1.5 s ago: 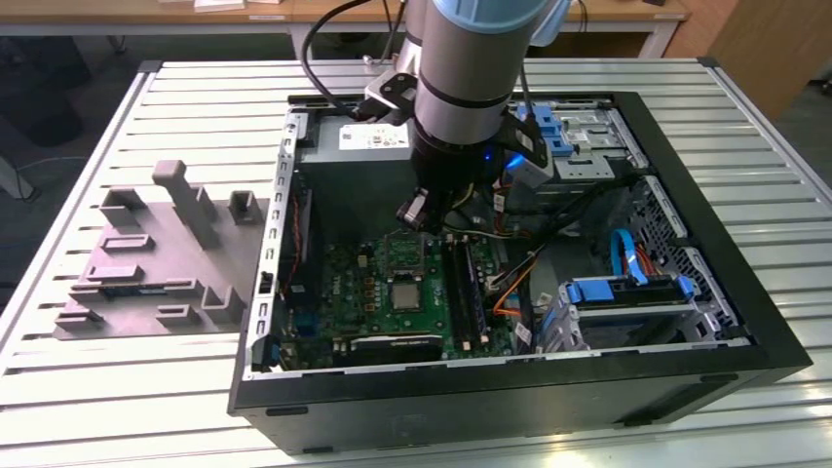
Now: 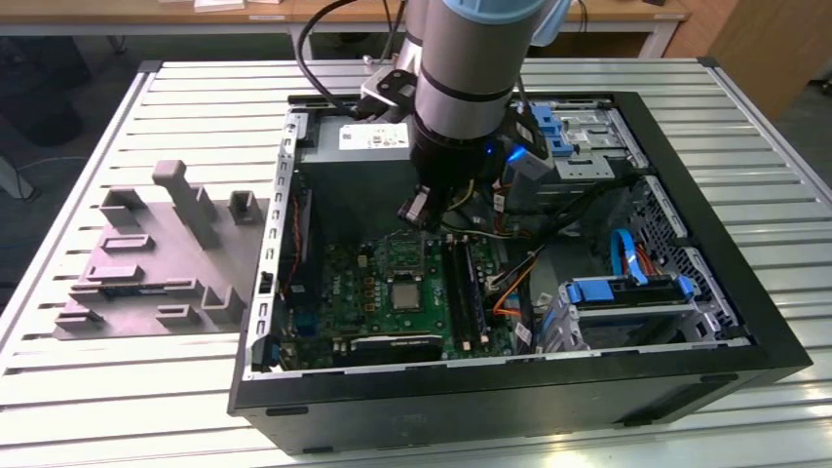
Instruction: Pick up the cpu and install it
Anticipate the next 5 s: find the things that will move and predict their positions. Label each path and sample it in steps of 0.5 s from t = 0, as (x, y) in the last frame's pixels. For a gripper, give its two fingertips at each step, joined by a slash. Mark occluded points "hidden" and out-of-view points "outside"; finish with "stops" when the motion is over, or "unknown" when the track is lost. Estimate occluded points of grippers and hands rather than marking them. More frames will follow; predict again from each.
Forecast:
metal CPU socket retention plate: (404, 252) (404, 252) (404, 252) (404, 252) (404, 253) (404, 254) (404, 258) (404, 259) (404, 261) (404, 266) (405, 275)
gripper: (433, 230)/(432, 231) (432, 229)/(432, 229) (432, 229)/(432, 229) (432, 229)/(432, 229) (432, 228)/(432, 229) (432, 229)/(432, 229) (432, 237)/(432, 238) (432, 239)/(432, 240) (433, 247)/(432, 248) stops

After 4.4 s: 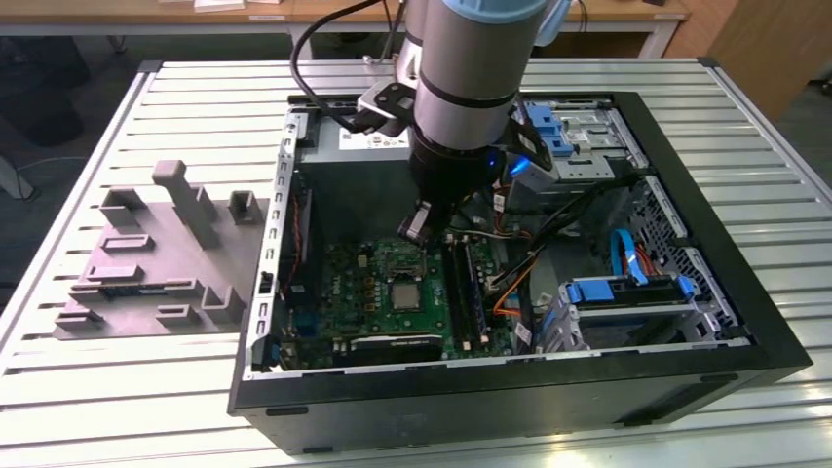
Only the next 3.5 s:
metal CPU socket retention plate: (404, 264) (405, 273) (405, 282) (405, 291) (406, 298) stops

